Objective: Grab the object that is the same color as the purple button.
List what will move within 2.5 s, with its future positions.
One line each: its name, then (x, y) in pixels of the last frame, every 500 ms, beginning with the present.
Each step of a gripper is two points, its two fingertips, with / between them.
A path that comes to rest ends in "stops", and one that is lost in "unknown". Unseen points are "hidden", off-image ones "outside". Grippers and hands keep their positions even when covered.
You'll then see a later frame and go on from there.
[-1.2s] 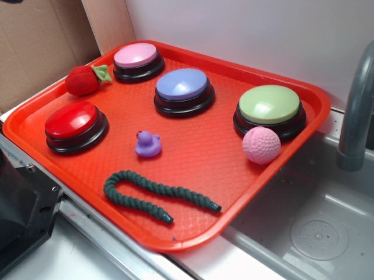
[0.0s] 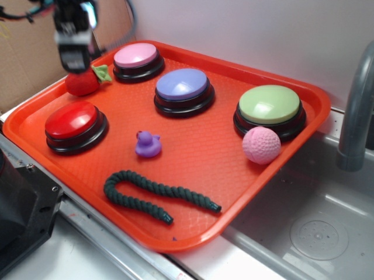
purple rubber duck: (148, 145) (148, 145) (148, 145) (148, 145) (150, 143) (124, 81)
robot's right gripper: (99, 36)/(93, 69) (148, 89)/(134, 120) (165, 124)/(146, 151) (164, 139)/(147, 167) (160, 143)/(152, 163) (130, 79)/(134, 99)

